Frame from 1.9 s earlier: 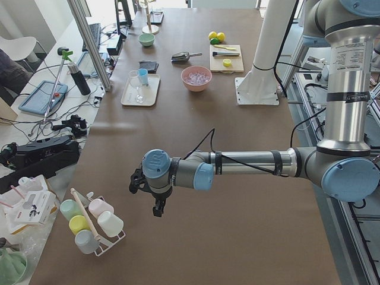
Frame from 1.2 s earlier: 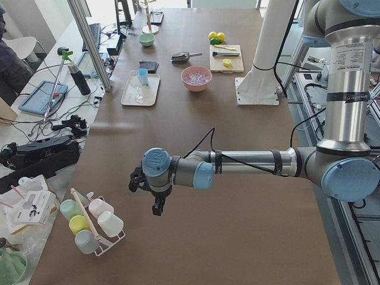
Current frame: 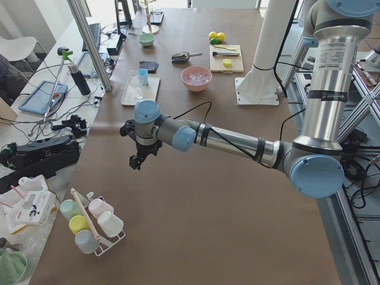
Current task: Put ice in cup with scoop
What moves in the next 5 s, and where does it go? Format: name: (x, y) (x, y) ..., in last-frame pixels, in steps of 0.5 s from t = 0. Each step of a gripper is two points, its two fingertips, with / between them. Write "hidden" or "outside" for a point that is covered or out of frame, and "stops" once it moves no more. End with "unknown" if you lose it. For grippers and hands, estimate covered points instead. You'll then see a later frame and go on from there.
robot's left gripper: (139, 168)/(154, 155) (140, 143)/(157, 138) (146, 133)/(164, 133) (163, 114)/(178, 116) (176, 105)/(191, 107) (181, 102)/(196, 104) (183, 103)/(197, 105) (184, 101)/(198, 103) (187, 97)/(200, 99) (185, 94)/(199, 94) (186, 93)/(199, 93)
robot's right gripper: (191, 7)/(190, 2) (190, 6)/(189, 1) (188, 7)/(188, 3) (185, 14)/(185, 10) (185, 19)/(186, 15) (186, 26)/(187, 22) (186, 39)/(188, 34) (190, 48)/(192, 43) (194, 52)/(196, 46) (197, 55)/(198, 48) (199, 57)/(199, 50)

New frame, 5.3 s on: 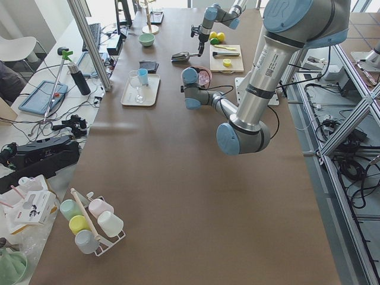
metal scoop: (184, 57) (184, 57) (184, 57) (185, 56) (186, 53) (188, 51) (191, 47) (193, 45) (194, 47) (195, 49) (195, 50)
robot's right gripper: (199, 58)/(199, 52) (200, 58)/(199, 54) (199, 59)/(199, 55) (199, 58)/(199, 56) (202, 54)/(202, 52) (205, 49)/(204, 47) (207, 45)/(205, 44) (210, 39)/(208, 38) (209, 39)/(206, 38) (206, 38)/(204, 36) (203, 35)/(201, 34)

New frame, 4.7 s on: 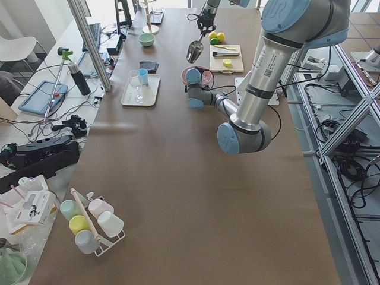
metal scoop: (195, 50) (195, 50) (195, 50) (197, 52) (200, 53) (199, 55) (198, 56) (198, 57) (198, 59) (197, 60) (196, 62)
robot's right gripper: (205, 37)/(202, 36) (203, 34)/(200, 33) (201, 34)/(198, 33) (202, 34)/(199, 34) (203, 36)/(200, 36) (204, 36)/(201, 35) (202, 38)/(199, 37) (201, 39)/(198, 39) (201, 40)/(198, 39) (200, 42)/(197, 42) (199, 44)/(196, 44)

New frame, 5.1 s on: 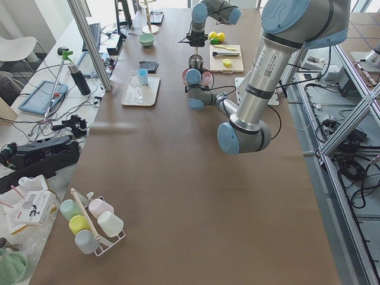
metal scoop: (196, 62) (196, 64) (196, 65) (197, 66) (197, 67) (198, 68) (198, 68) (199, 69) (200, 69) (200, 69) (197, 66)
robot's right gripper: (199, 45)/(196, 45) (199, 46)/(196, 46) (198, 49)/(195, 49) (199, 51)/(196, 51) (199, 53)/(196, 52) (199, 54)/(196, 54) (199, 56)/(196, 56) (200, 58)/(197, 58) (201, 59)/(198, 59) (201, 60)/(198, 60) (197, 59)/(194, 59)

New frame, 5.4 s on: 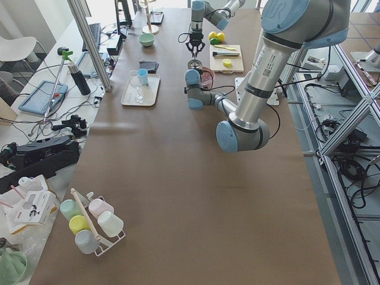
metal scoop: (195, 65) (191, 61) (182, 55) (172, 48) (163, 48) (153, 49) (150, 52) (148, 55) stops
robot's left gripper: (190, 94)/(203, 94) (190, 94)/(203, 94) (190, 94)/(203, 94) (190, 93)/(203, 93) (191, 92)/(204, 91) (193, 97)/(207, 96) (191, 102)/(205, 101) (176, 109)/(191, 108) (157, 116)/(172, 110) (144, 134)/(159, 122) (154, 155)/(163, 138)
robot's right gripper: (196, 58)/(194, 58) (195, 55)/(192, 55) (189, 48)/(186, 47) (183, 40)/(180, 40) (175, 40)/(172, 40) (168, 42)/(166, 42) (161, 43)/(159, 42) (162, 47)/(159, 46) (164, 47)/(162, 46) stops

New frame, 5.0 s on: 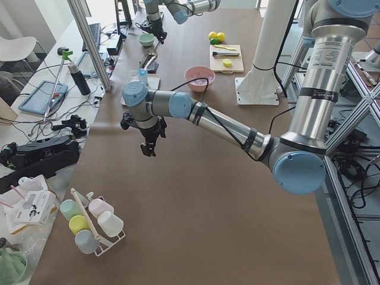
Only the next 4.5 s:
metal scoop: (149, 57) (152, 51) (157, 45) (164, 39) (171, 33) (175, 30) (176, 34) (178, 37) stops
robot's left gripper: (154, 154)/(163, 138) (167, 178)/(170, 158) (174, 183)/(175, 162) (172, 183)/(173, 162) (171, 180)/(173, 159) (177, 187)/(176, 166) (177, 193)/(176, 171) (174, 205)/(172, 182) (173, 210)/(171, 188) (169, 207)/(168, 184)
robot's right gripper: (164, 45)/(162, 44) (164, 41)/(161, 40) (174, 34)/(173, 33) (186, 31)/(186, 29) (190, 30)/(190, 28) (190, 33)/(190, 31) (190, 35)/(190, 34) (190, 36)/(190, 35) (190, 37)/(191, 32) (191, 32)/(191, 27)

